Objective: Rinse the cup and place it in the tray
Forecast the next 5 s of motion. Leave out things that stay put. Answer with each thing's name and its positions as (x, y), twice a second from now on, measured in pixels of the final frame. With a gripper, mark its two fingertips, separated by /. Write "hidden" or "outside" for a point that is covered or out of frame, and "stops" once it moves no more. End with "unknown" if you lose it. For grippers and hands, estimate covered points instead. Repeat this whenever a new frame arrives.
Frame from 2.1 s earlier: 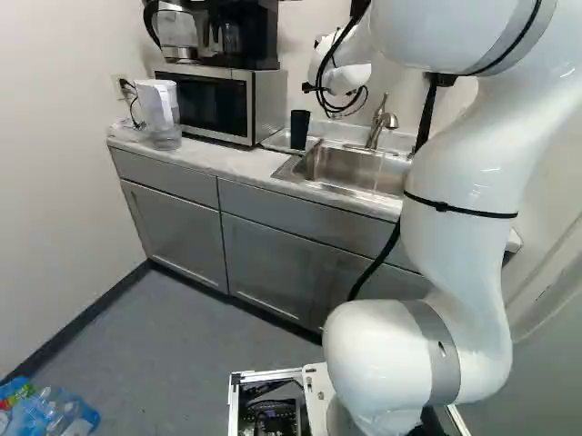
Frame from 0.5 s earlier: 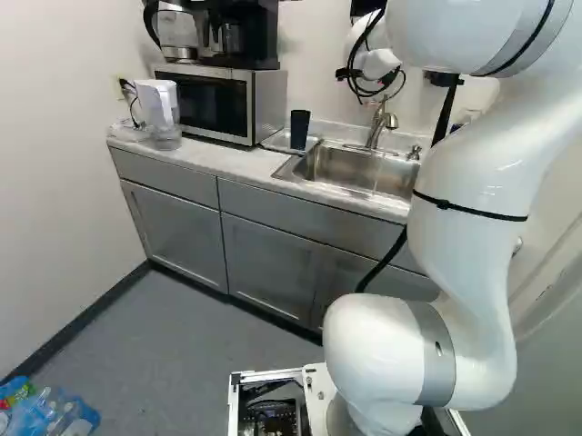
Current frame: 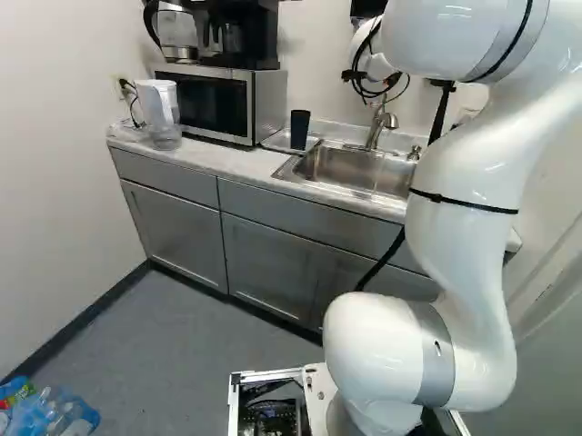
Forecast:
robot gripper: (347, 81)/(376, 105) (349, 84)/(377, 105) (349, 86)/(377, 107) (349, 88)/(378, 108) (349, 90)/(378, 109) (348, 92)/(378, 110) (347, 92)/(377, 109) (346, 91)/(376, 108) (345, 89)/(374, 107) (340, 90)/(370, 107) (336, 96)/(371, 112)

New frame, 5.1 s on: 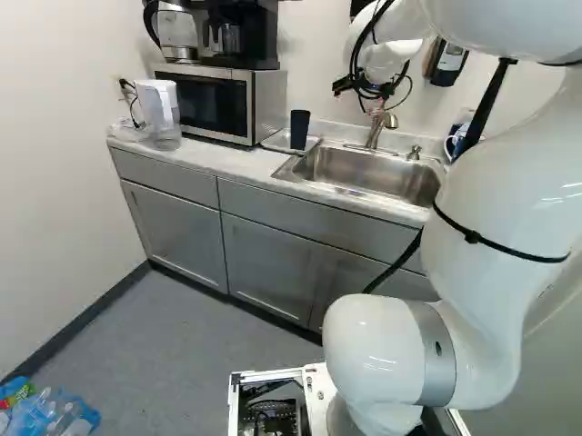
metal faucet lever: (380, 103) (380, 103) (380, 103) (380, 103) (380, 103) (380, 103) (380, 103) (376, 102) (368, 101) (360, 100) (357, 99)
robot gripper: (336, 97)/(372, 113) (338, 107)/(376, 117) (341, 116)/(381, 122) (345, 124)/(387, 127) (354, 125)/(397, 129) stops

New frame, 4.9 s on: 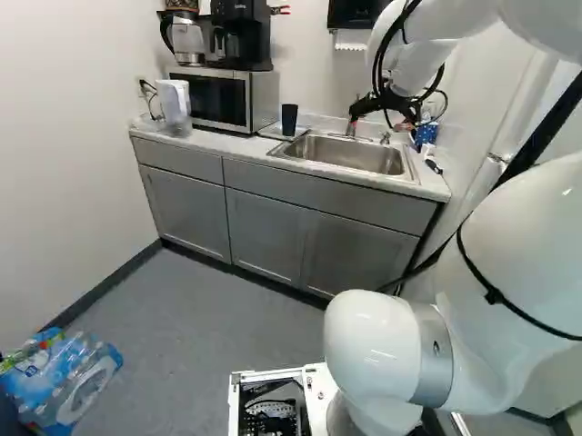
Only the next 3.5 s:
robot gripper: (354, 125)/(397, 129) (353, 127)/(396, 131) (349, 134)/(391, 139) (339, 146)/(379, 161) (329, 159)/(368, 182) (320, 172)/(358, 203) (312, 186)/(352, 223) (304, 201)/(345, 243)

